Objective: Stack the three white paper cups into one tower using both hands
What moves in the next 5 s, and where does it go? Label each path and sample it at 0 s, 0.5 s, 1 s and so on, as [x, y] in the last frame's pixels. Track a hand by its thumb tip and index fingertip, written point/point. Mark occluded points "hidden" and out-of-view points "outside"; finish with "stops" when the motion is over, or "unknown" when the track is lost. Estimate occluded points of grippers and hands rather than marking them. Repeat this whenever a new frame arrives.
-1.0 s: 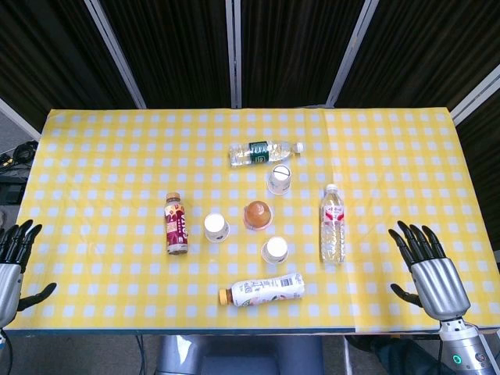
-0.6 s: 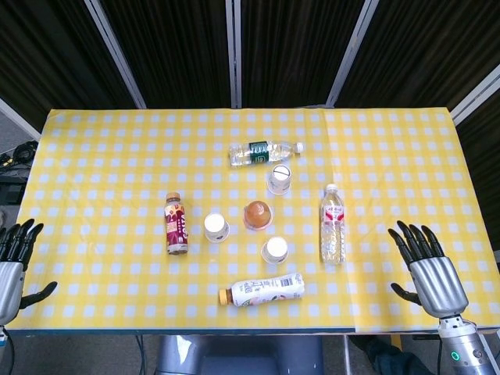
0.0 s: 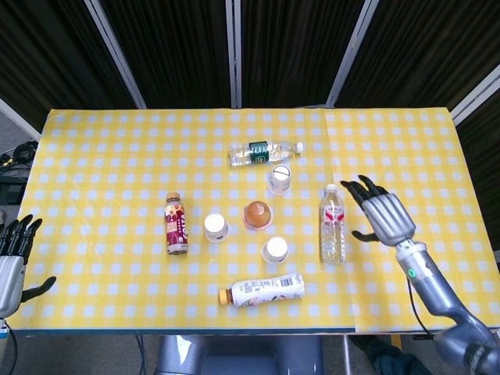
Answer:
white paper cup with black line: [280, 180] [279, 180] [277, 180] [271, 185] [259, 198] [291, 235] [281, 246] [276, 244] [275, 249] stops
left robot hand: [55, 278]/[41, 220] [52, 271]/[38, 213] [46, 268]/[30, 210] [46, 268]/[30, 210] [52, 269]/[36, 211] [55, 272]/[41, 213] [53, 271]/[39, 213] [53, 271]/[38, 213] [54, 270]/[40, 211] [75, 257]/[69, 201] [155, 235]/[179, 187]
right robot hand: [352, 232]/[341, 182] [297, 193]/[287, 156] [284, 188]/[277, 159] [274, 190]/[267, 167] [265, 205]/[253, 182] [298, 245]/[284, 221] [289, 255]/[274, 232] [286, 255]/[264, 226] [293, 257]/[264, 219] [337, 251]/[314, 204] [377, 265]/[372, 213]

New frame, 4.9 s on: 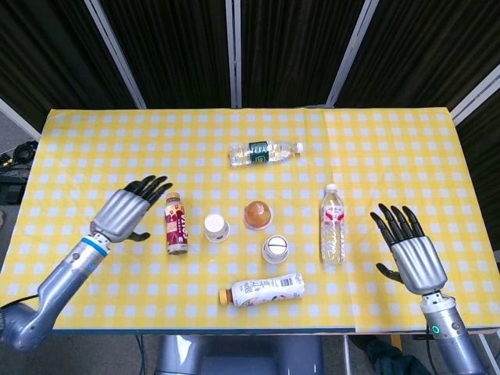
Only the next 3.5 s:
plain white paper cup: [216, 227] [216, 227] [215, 228] [230, 225] [262, 231] [274, 241] [276, 247] [276, 248]
left robot hand: [149, 234]/[172, 184] [194, 238]/[222, 204] [204, 237]/[227, 212] [217, 233]/[237, 209] [248, 237]/[270, 216] [261, 247]/[285, 225] [261, 255]/[300, 221] [221, 233]/[251, 186]
right robot hand: [377, 265]/[371, 213] [382, 263]/[379, 210] [383, 264]/[380, 210] [384, 262]/[381, 209] [387, 259]/[386, 206] [389, 258]/[389, 205] stops

